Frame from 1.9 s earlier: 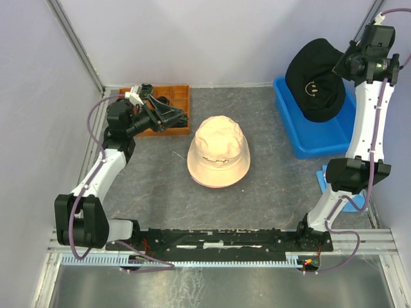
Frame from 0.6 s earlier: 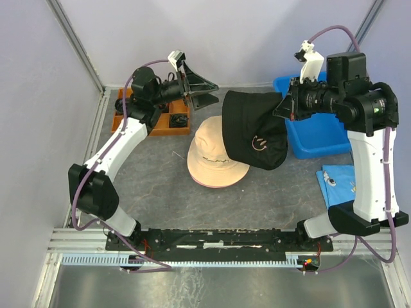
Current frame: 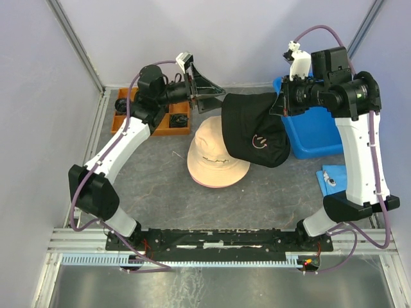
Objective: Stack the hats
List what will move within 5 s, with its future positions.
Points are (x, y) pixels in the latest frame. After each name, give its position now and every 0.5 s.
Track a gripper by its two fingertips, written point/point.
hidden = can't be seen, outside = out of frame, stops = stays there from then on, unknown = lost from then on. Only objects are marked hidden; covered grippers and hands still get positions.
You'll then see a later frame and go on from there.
black smiley bucket hat: (254, 129) (248, 130) (245, 128) (239, 126) (230, 129) (225, 136) (223, 142) stops
robot's left gripper: (224, 104)/(225, 92) (230, 110)/(234, 99) (239, 107)/(239, 107) (231, 104)/(231, 104) (220, 114)/(220, 114) (205, 123)/(205, 123) (203, 134)/(203, 134) stops
robot's right gripper: (271, 111)/(271, 111) (266, 110)/(266, 110) (259, 110)/(259, 110) (255, 105)/(255, 105) (245, 112)/(245, 112) (232, 115)/(233, 115) (252, 111)/(262, 113) (270, 127)/(275, 135) (267, 141)/(270, 149) (263, 140)/(264, 150) (263, 133)/(262, 143)

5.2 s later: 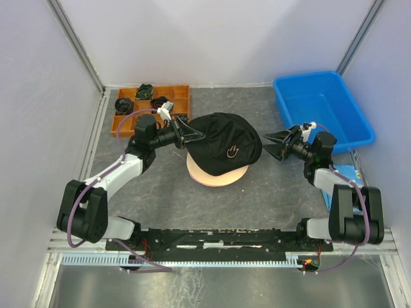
blue plastic bin: (323, 114) (323, 114) (323, 114) (323, 114) (322, 111) (321, 102) stops
robot's right gripper: (263, 136)/(262, 145) (266, 140)/(268, 148) (293, 156)/(293, 156) (313, 171)/(313, 171) (310, 165)/(310, 165) (306, 150)/(306, 150) (303, 140)/(303, 140) (273, 149)/(278, 155) (267, 145)/(267, 152) (263, 141)/(262, 150) (254, 144)/(253, 152)

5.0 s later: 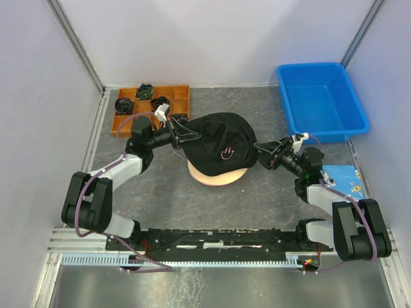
robot's left gripper: (201, 136)/(201, 136) (202, 136)/(202, 136) (202, 134)/(202, 134) (201, 135)/(201, 135) (199, 147)/(199, 147) (201, 149)/(201, 149) (199, 151)/(201, 148) (190, 146)/(190, 143) (193, 144)/(193, 142) (196, 146)/(196, 146) (198, 148)/(198, 148)
robot's right gripper: (253, 145)/(252, 153) (253, 148)/(253, 148) (255, 136)/(255, 136) (256, 138)/(256, 138) (256, 143)/(256, 143) (259, 146)/(259, 146) stops

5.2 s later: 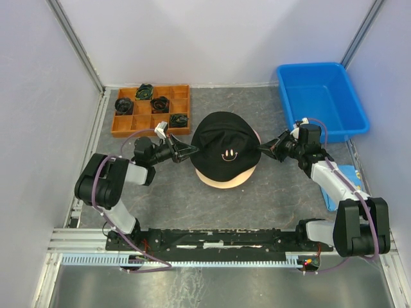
robot's left gripper: (198, 150)/(198, 150) (199, 151)/(199, 151) (200, 149)/(200, 149) (203, 143)/(203, 143) (202, 149)/(205, 145) (199, 150)/(206, 140) (200, 145)/(206, 136) (204, 142)/(207, 138) (206, 141)/(208, 137) (206, 141)/(209, 138) (207, 140)/(207, 140)
robot's right gripper: (259, 148)/(259, 148) (258, 149)/(258, 149) (259, 149)/(259, 149) (261, 156)/(261, 156) (265, 169)/(270, 174) (273, 145)/(280, 151) (261, 120)/(266, 128) (259, 113)/(262, 122) (253, 119)/(256, 127) (256, 133)/(256, 133) (258, 137)/(258, 137)

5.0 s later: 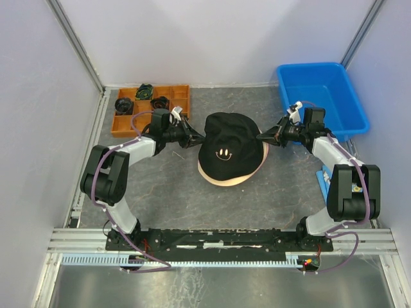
robot's left gripper: (207, 140)/(207, 140) (206, 147)/(206, 147) (206, 153)/(206, 153) (201, 155)/(201, 155) (186, 143)/(188, 139) (201, 164)/(204, 156) (205, 164)/(208, 156) (204, 167)/(207, 158) (212, 165)/(213, 159) (212, 162)/(213, 161) (206, 166)/(207, 159)
robot's right gripper: (258, 138)/(258, 138) (260, 141)/(260, 141) (263, 147)/(263, 147) (265, 152)/(265, 152) (267, 147)/(267, 147) stops

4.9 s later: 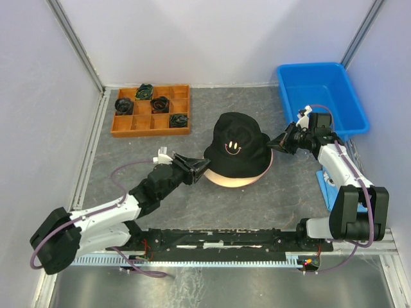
robot's left gripper: (208, 165)/(209, 159) (207, 172)/(208, 165) (210, 171)/(211, 163) (215, 164)/(215, 162) (210, 165)/(210, 165) (211, 171)/(211, 171) (213, 170)/(213, 170) (214, 172)/(216, 167) (200, 170)/(204, 158) (183, 164)/(189, 152) (178, 146)/(190, 139)
robot's right gripper: (267, 145)/(267, 145) (267, 144)/(267, 144) (267, 144)/(267, 144) (267, 145)/(267, 145) (266, 146)/(266, 146) (266, 147)/(266, 147) (267, 149)/(267, 149) (269, 151)/(272, 154) (271, 151)/(277, 156) (281, 160)/(281, 160) (283, 173)/(283, 173)

